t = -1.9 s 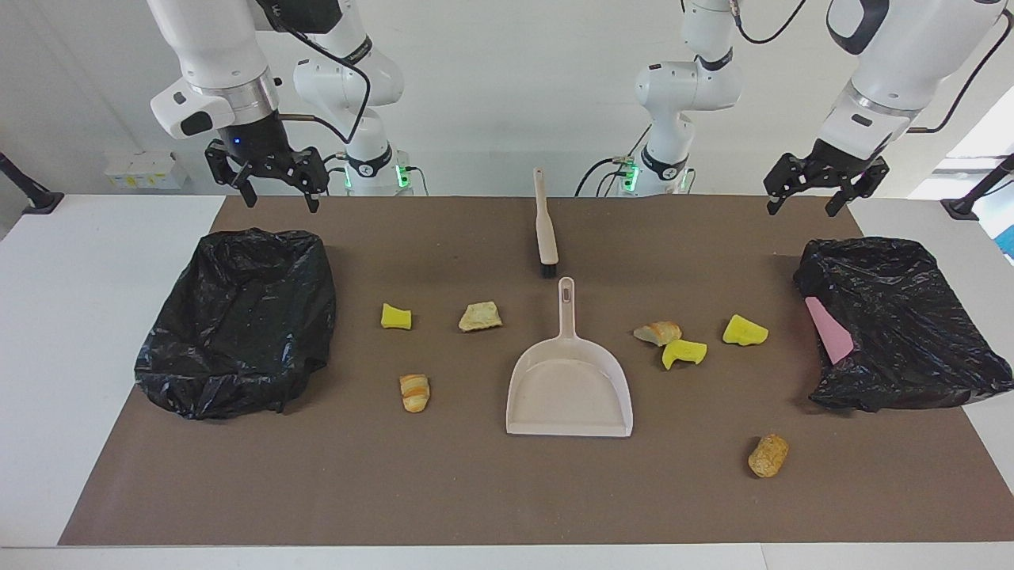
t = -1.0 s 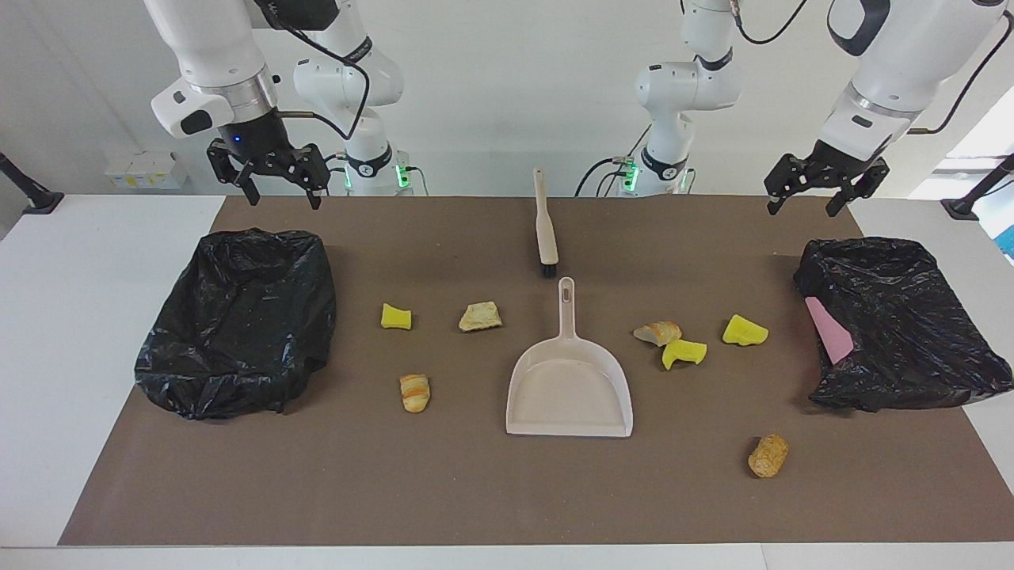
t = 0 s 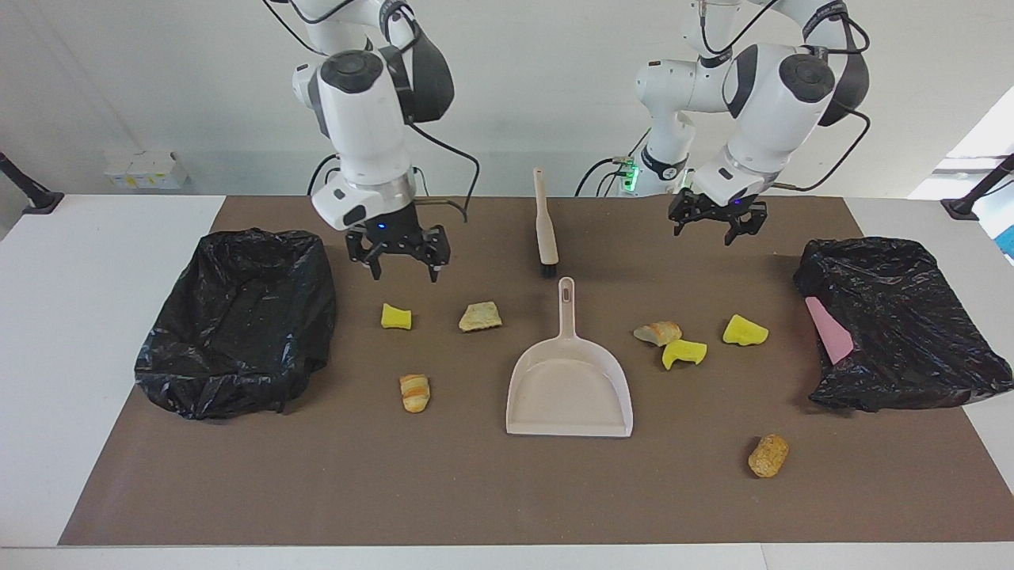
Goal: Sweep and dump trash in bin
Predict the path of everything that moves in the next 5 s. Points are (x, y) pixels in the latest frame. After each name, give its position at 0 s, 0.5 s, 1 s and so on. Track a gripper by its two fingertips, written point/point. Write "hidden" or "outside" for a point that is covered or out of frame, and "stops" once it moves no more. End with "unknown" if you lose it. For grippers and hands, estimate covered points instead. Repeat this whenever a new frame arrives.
pale pink dustpan: (569, 375) (569, 375) (569, 375) (569, 375) (569, 375) (570, 376) (573, 378) (570, 371) (560, 358) (550, 340) (546, 328)
beige hand brush: (545, 231) (545, 231) hidden hidden hidden hidden hidden hidden (648, 263) (703, 278) (753, 291)
robot's left gripper: (684, 233)/(732, 241) (645, 238)/(687, 247) (603, 229)/(641, 238) (551, 205)/(588, 214) (523, 205)/(559, 212) (520, 201)/(553, 206) (537, 206)/(546, 207) (564, 213)/(574, 213) (628, 227)/(639, 226) (713, 253)/(724, 251) (747, 260)/(757, 258)
robot's right gripper: (361, 268)/(414, 271) (476, 303)/(523, 306) (525, 323)/(570, 325) (542, 316)/(585, 316) (544, 315)/(581, 316) (555, 313)/(572, 314) (551, 314)/(566, 314) (521, 311)/(535, 305) (485, 308)/(495, 298) (476, 314)/(480, 302) (476, 320)/(478, 308)

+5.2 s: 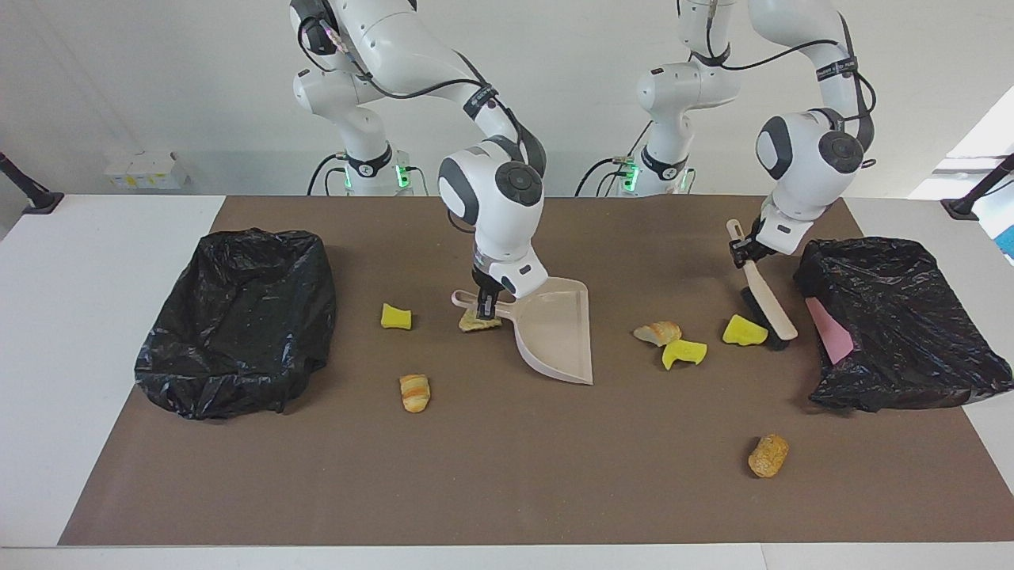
beige hand brush: (764, 293) (726, 301) (654, 303) (595, 302) (591, 301) (656, 322) (761, 363) (804, 421) (777, 424) (714, 394) (649, 350)
notched yellow sponge piece: (683, 353) (670, 353) (626, 354) (578, 349) (564, 344) (584, 353) stops
yellow sponge piece: (745, 331) (703, 329) (630, 322) (569, 313) (556, 309) (566, 318) stops
crusty bread piece: (657, 332) (645, 334) (599, 341) (555, 341) (535, 336) stops
brown oval nugget: (768, 456) (768, 456) (768, 456) (768, 456) (768, 456) (768, 456) (768, 456) (768, 455) (745, 442) (685, 405) (620, 362)
robot's left gripper: (740, 265)/(751, 263) (706, 279)/(716, 278) (650, 283)/(661, 283) (580, 268)/(591, 271) (601, 275)/(612, 276) (677, 294)/(688, 294) (758, 328)/(771, 328) (798, 377)/(813, 378) (789, 385)/(803, 390) (727, 354)/(738, 360) (666, 317)/(676, 323)

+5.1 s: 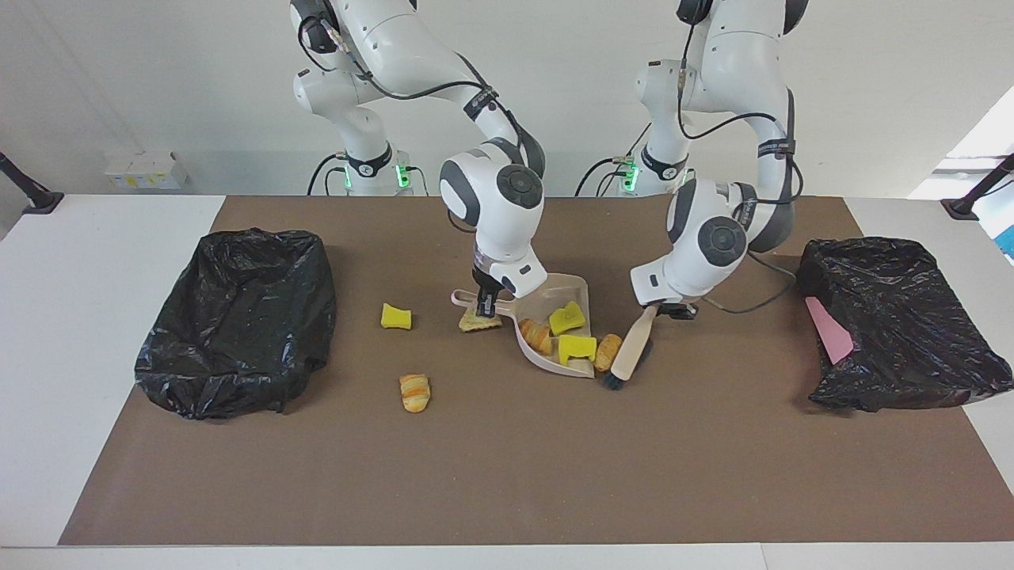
pale pink dustpan: (545, 323) (545, 323) (545, 323) (545, 323) (545, 323) (545, 323) (538, 324) (504, 319) (428, 301) (322, 287) (242, 277)
beige hand brush: (635, 340) (580, 309) (628, 313) (631, 291) (619, 267) (611, 259) (606, 256) (597, 253) (579, 249) stops
notched yellow sponge piece: (577, 348) (545, 320) (547, 335) (547, 336) (547, 336) (547, 336) (540, 338) (508, 334) (427, 315) (313, 301) (232, 289)
yellow sponge piece: (566, 318) (544, 296) (536, 309) (535, 309) (535, 309) (535, 309) (529, 310) (496, 304) (418, 284) (310, 267) (231, 257)
crusty bread piece: (535, 336) (528, 322) (534, 335) (534, 336) (534, 336) (534, 336) (527, 337) (491, 331) (406, 311) (289, 295) (207, 282)
brown oval nugget: (607, 353) (561, 317) (561, 317) (561, 317) (561, 317) (561, 317) (555, 318) (524, 313) (450, 293) (346, 277) (267, 268)
robot's left gripper: (650, 309)/(660, 315) (588, 274)/(598, 278) (622, 278)/(633, 280) (621, 262)/(632, 261) (602, 238)/(612, 237) (593, 230)/(603, 229) (590, 230)/(600, 228) (582, 227)/(592, 226) (560, 221)/(570, 220) stops
robot's right gripper: (481, 316)/(482, 304) (481, 316)/(482, 304) (481, 316)/(482, 304) (481, 316)/(482, 304) (481, 316)/(482, 304) (481, 316)/(482, 304) (480, 316)/(482, 304) (441, 315)/(444, 302) (364, 290)/(369, 277) (237, 277)/(244, 263) (150, 266)/(158, 253)

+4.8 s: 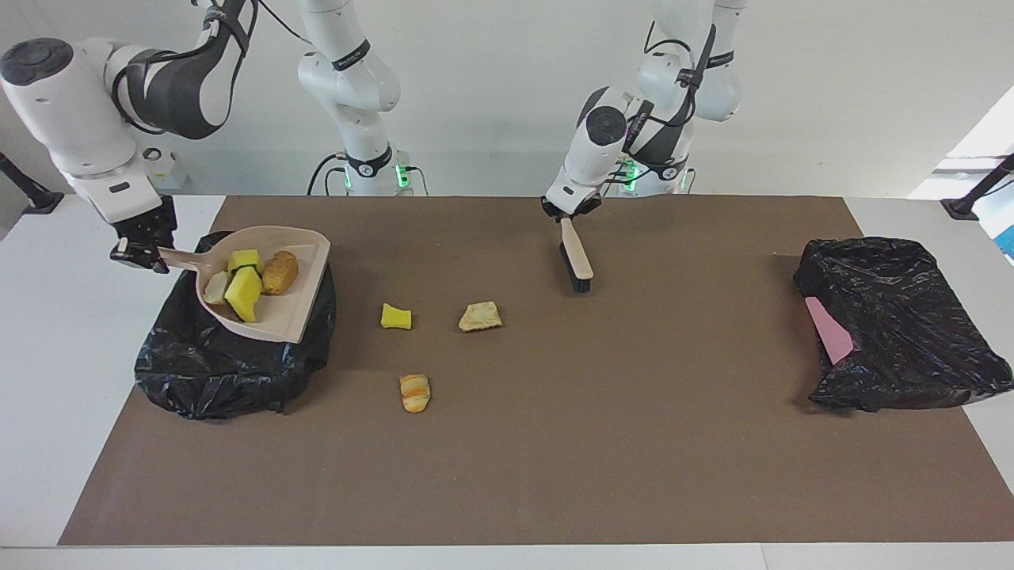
pale pink dustpan: (257, 282) (216, 268) (201, 269) (185, 262) (174, 252) (172, 243) (220, 259) (283, 285) (416, 346) (482, 379) (549, 389)
notched yellow sponge piece: (242, 295) (214, 279) (248, 286) (273, 289) (280, 288) (282, 288) hidden hidden (282, 288) stops
yellow sponge piece: (242, 261) (211, 249) (214, 260) (203, 260) (234, 272) (244, 273) hidden hidden (246, 272) stops
crusty bread piece: (217, 288) (190, 272) (232, 294) (251, 315) (253, 318) (253, 318) hidden hidden (253, 318) stops
brown oval nugget: (279, 272) (246, 261) (242, 258) (232, 261) (253, 256) (254, 258) hidden hidden (252, 260) stops
robot's left gripper: (556, 221)/(566, 220) (557, 215)/(567, 214) (553, 223)/(586, 219) (588, 248)/(627, 244) (652, 273)/(693, 270) (719, 268)/(766, 269) (761, 248)/(814, 249) stops
robot's right gripper: (169, 272)/(177, 258) (129, 254)/(135, 242) (114, 248)/(120, 236) (97, 235)/(103, 223) (93, 214)/(98, 200) (77, 191)/(83, 178) (128, 209)/(137, 197) (243, 235)/(257, 226) (381, 277)/(396, 272) (465, 302)/(481, 301) (540, 324)/(556, 324)

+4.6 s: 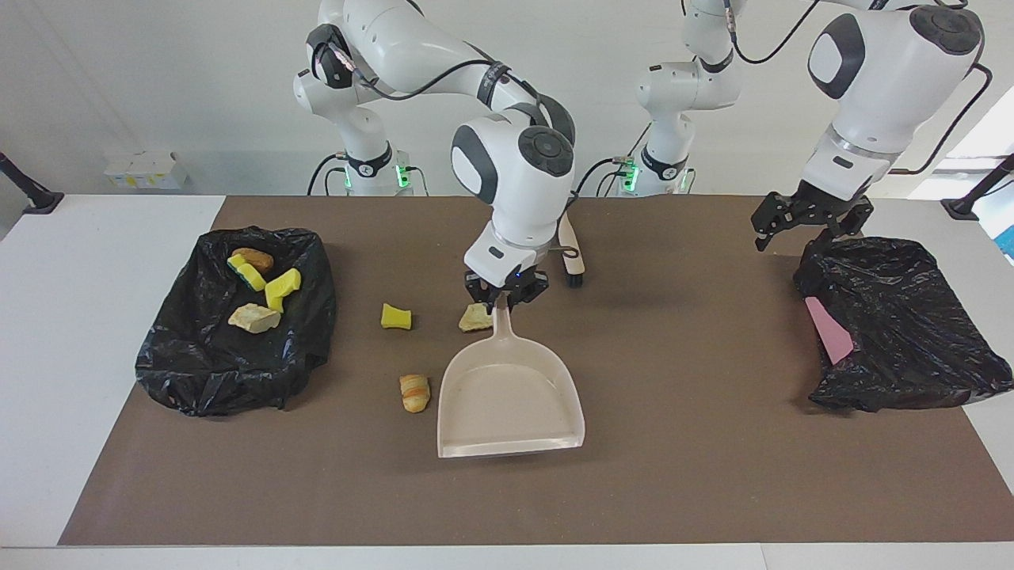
pale pink dustpan: (509, 393) (559, 389) (587, 386) stops
robot's left gripper: (763, 247)/(817, 248) (763, 247)/(817, 248) (763, 247)/(817, 248) (763, 247)/(817, 248) (760, 246)/(815, 248) (732, 263)/(787, 267) (638, 312)/(688, 314) (590, 324)/(637, 326) (580, 323)/(626, 326) (565, 317)/(607, 322) (579, 321)/(593, 323)
robot's right gripper: (481, 308)/(497, 307) (551, 324)/(566, 324) (574, 317)/(588, 317) (571, 320)/(585, 321) (569, 317)/(595, 316) (564, 266)/(594, 264) (555, 227)/(595, 222) (545, 208)/(580, 202) (543, 191)/(576, 183) (547, 195)/(567, 191) (552, 195)/(562, 193)

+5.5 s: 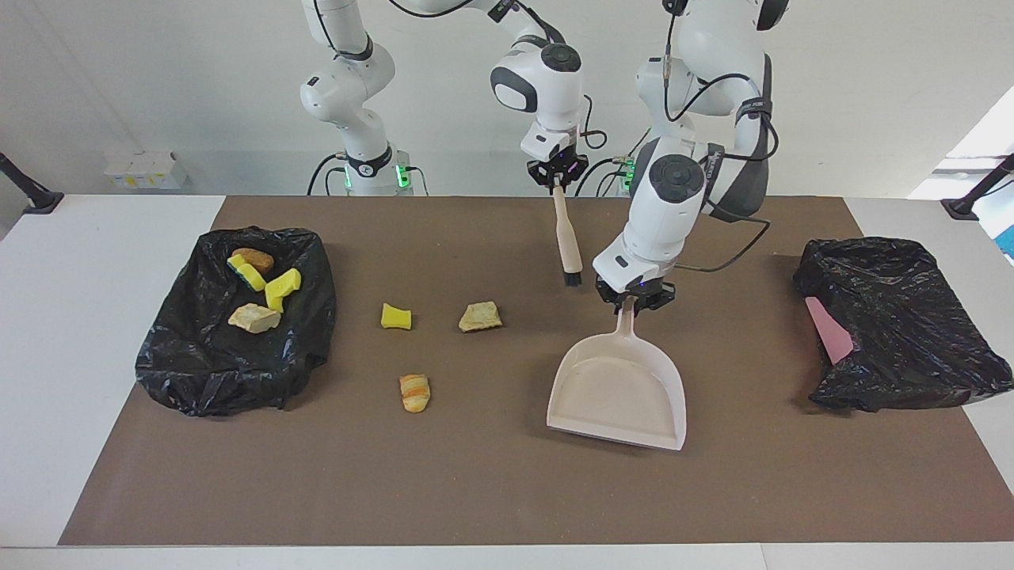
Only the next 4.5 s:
pale pink dustpan: (618, 383) (657, 369) (666, 360) (678, 330) (663, 308) (640, 304) (615, 311) (592, 316) (585, 320) (586, 327)
beige hand brush: (566, 236) (495, 239) (461, 247) (392, 273) (387, 288) (411, 292) (443, 296) (493, 292) (523, 283) (533, 283)
small yellow sponge piece: (396, 317) (396, 317) (396, 317) (396, 317) (402, 319) (419, 324) (454, 328) (510, 327) (545, 321) (552, 332)
pale bread wedge: (480, 317) (480, 317) (480, 317) (480, 317) (480, 317) (480, 317) (491, 319) (527, 315) (558, 306) (564, 313)
robot's left gripper: (625, 309)/(640, 312) (673, 295)/(689, 300) (716, 284)/(731, 293) (745, 281)/(755, 294) (740, 278)/(746, 291) (699, 283)/(704, 295) (660, 282)/(666, 293) (654, 282)/(661, 293) (642, 291)/(648, 302) (643, 297)/(649, 308)
robot's right gripper: (551, 193)/(562, 191) (494, 188)/(506, 189) (450, 202)/(461, 206) (409, 219)/(420, 225) (409, 238)/(419, 244) (437, 238)/(447, 242) (464, 235)/(474, 237) (502, 240)/(513, 241) (532, 228)/(543, 228) (530, 230)/(541, 230)

